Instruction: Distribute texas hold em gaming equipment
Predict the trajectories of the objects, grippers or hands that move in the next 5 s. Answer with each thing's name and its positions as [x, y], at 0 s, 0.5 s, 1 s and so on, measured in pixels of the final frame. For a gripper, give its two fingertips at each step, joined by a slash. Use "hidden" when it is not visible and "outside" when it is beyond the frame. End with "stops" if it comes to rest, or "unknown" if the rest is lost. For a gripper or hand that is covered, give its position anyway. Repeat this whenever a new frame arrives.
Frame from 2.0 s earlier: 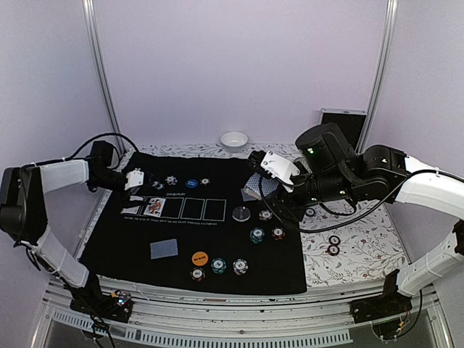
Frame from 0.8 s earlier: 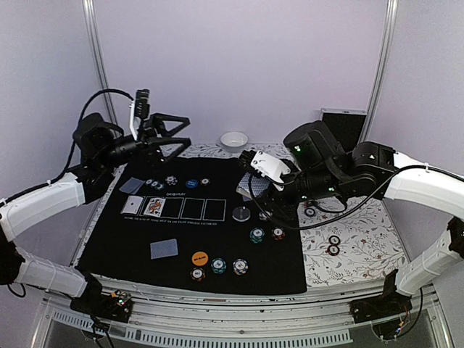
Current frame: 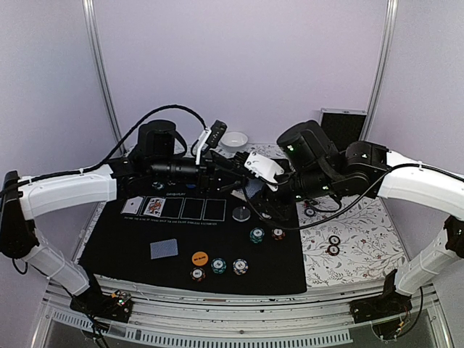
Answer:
deck of blue-backed cards: [249, 188] [250, 184] [249, 184] [250, 185] [252, 186] [256, 187] [259, 189] stops
three of spades card: [249, 186] [250, 182] [247, 181] [235, 173] [215, 166] [192, 185] [178, 202] [180, 205] [178, 206] [175, 207] [173, 207]
blue-backed playing card: hidden hidden hidden [251, 183] [253, 184] [257, 185] [260, 186] stops
robot's left gripper: [240, 169]/[247, 182] [238, 161]/[249, 175] [240, 168]/[244, 176] [233, 166]/[234, 167] [194, 141]/[194, 141] [162, 185]/[162, 185] [177, 195]/[177, 195] [177, 209]/[177, 209] [173, 213]/[173, 213] [172, 210]/[172, 217] [172, 207]/[172, 219]
robot's right gripper: [247, 205]/[252, 194] [248, 203]/[253, 191] [247, 203]/[253, 191] [248, 203]/[254, 192] [251, 205]/[257, 193] [256, 204]/[262, 193] [258, 205]/[263, 193] [259, 203]/[265, 191] stops

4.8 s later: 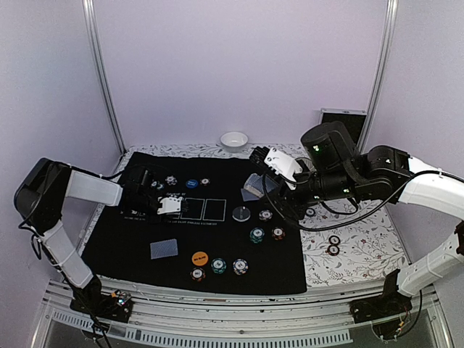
blue-backed playing card: [262, 183] [261, 184] [257, 186] [257, 186] [257, 184] [257, 180] [255, 179] [250, 176] [236, 171] [213, 166] [190, 171]
robot's left gripper: [172, 207]/[172, 218] [169, 131]/[183, 165] [225, 149]/[232, 177] [249, 163]/[254, 194] [256, 160]/[264, 185] [251, 152]/[261, 175] [249, 161]/[253, 174] [245, 168]/[246, 169] [231, 160]/[231, 161] [209, 152]/[209, 152] [184, 165]/[184, 166]

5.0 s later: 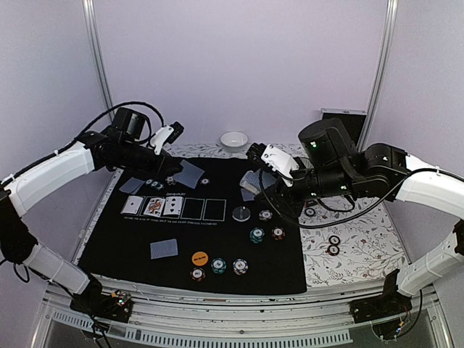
blue-backed playing card: [188, 174] [186, 190] [187, 201] [192, 206] [197, 211] [198, 212] [198, 212] [197, 213] [195, 211] stops
robot's left gripper: [182, 170]/[182, 170] [179, 194]/[180, 194] [180, 205]/[180, 205] [187, 206]/[187, 202] [197, 213]/[201, 192] [188, 190]/[209, 180] [191, 199]/[218, 201] [189, 205]/[213, 210] [185, 208]/[205, 211] [185, 206]/[204, 211] [182, 194]/[205, 201]

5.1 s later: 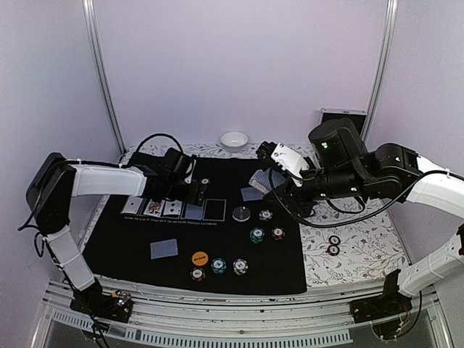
deck of blue-backed cards: [266, 181] [264, 183] [260, 185] [258, 188] [258, 187] [257, 186] [256, 186] [257, 186] [257, 188] [258, 187] [260, 186]
blue-backed playing card: [268, 178] [265, 181] [261, 183] [259, 185] [259, 185] [258, 183] [254, 181] [245, 173] [225, 149] [211, 174] [214, 206]
robot's left gripper: [182, 189]/[205, 195] [203, 144]/[220, 156] [248, 163]/[258, 182] [253, 160]/[264, 182] [251, 156]/[263, 177] [255, 167]/[258, 175] [249, 165]/[251, 170] [241, 164]/[241, 164] [213, 139]/[214, 139] [202, 159]/[202, 159] [215, 201]/[215, 201]
robot's right gripper: [265, 199]/[271, 188] [263, 200]/[269, 189] [256, 203]/[262, 192] [255, 207]/[261, 196] [256, 205]/[261, 194] [255, 204]/[260, 193] [254, 204]/[259, 193] [255, 204]/[260, 193] [255, 206]/[261, 195] [256, 205]/[261, 194] [258, 203]/[264, 192]

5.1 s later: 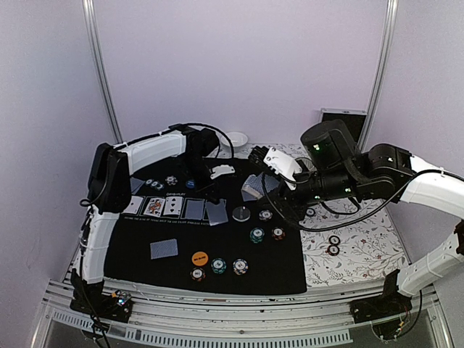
deck of blue-backed cards: [260, 186] [260, 186] [260, 186] [260, 186] [260, 186] [261, 186] [267, 209] [273, 239] [278, 261] stops
robot's left gripper: [217, 203]/[217, 204] [218, 208]/[218, 209] [218, 203]/[218, 204] [217, 204]/[217, 204] [217, 200]/[216, 205] [217, 192]/[217, 203] [202, 137]/[214, 163] [177, 145]/[197, 165] [165, 153]/[186, 170] [162, 147]/[184, 163] [161, 145]/[182, 162]
robot's right gripper: [258, 203]/[264, 192] [258, 203]/[264, 192] [258, 203]/[264, 192] [258, 203]/[264, 192] [258, 203]/[264, 192] [258, 203]/[264, 192] [266, 222]/[272, 212] [274, 272]/[280, 266] [275, 274]/[282, 269] [272, 275]/[283, 266] [265, 273]/[287, 257]

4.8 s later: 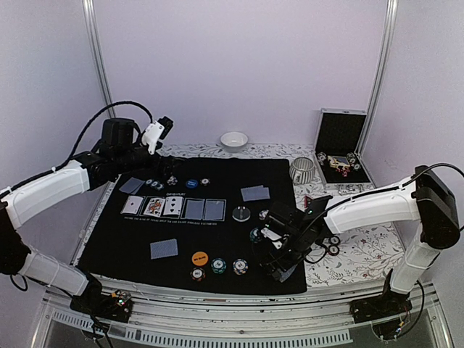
black and red triangular marker: [310, 202] hidden hidden [310, 202] [310, 202] [309, 202] [307, 199] [304, 195] [302, 191] [261, 214] [241, 238]
robot's left gripper: [161, 146]/[183, 162] [158, 145]/[179, 161] [121, 146]/[146, 150] [98, 160]/[123, 157] [95, 156]/[121, 153] [97, 156]/[122, 154] stops
robot's right gripper: [266, 275]/[288, 259] [261, 254]/[284, 237] [336, 135]/[362, 137] [364, 158]/[384, 167] [317, 195]/[340, 196] [305, 202]/[328, 199] [304, 207]/[322, 202] [305, 205]/[321, 201] [299, 193]/[315, 188] [233, 217]/[248, 204] [233, 240]/[247, 226]

